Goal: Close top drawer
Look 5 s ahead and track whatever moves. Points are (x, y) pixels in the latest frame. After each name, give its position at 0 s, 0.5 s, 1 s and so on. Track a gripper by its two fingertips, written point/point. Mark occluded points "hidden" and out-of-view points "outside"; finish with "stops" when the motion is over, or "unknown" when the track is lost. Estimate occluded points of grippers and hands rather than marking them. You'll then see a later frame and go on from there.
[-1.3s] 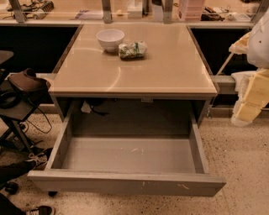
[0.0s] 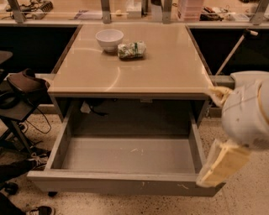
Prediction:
gray drawer: (128, 155) (128, 155) (128, 155) (128, 155) (128, 155) (128, 153) (129, 148) (130, 141) (130, 133) (130, 128) (130, 127)
robot gripper: (208, 89)/(201, 184) (184, 132)/(178, 207) (176, 153)/(170, 213) (177, 169)/(170, 213) (179, 194)/(168, 213) (179, 187)/(161, 213) (179, 185)/(158, 213) (175, 175)/(148, 213) (163, 159)/(135, 207) (152, 146)/(124, 197) (149, 144)/(121, 194)

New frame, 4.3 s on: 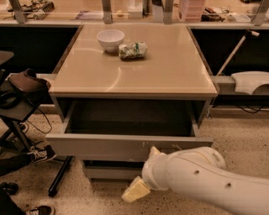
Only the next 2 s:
gray drawer: (130, 128) (130, 127) (130, 127) (131, 122) (131, 116)
robot gripper: (153, 147)/(125, 199) (150, 145)/(122, 195) (147, 143)/(120, 191) (147, 139)/(119, 185) (147, 134)/(118, 179)

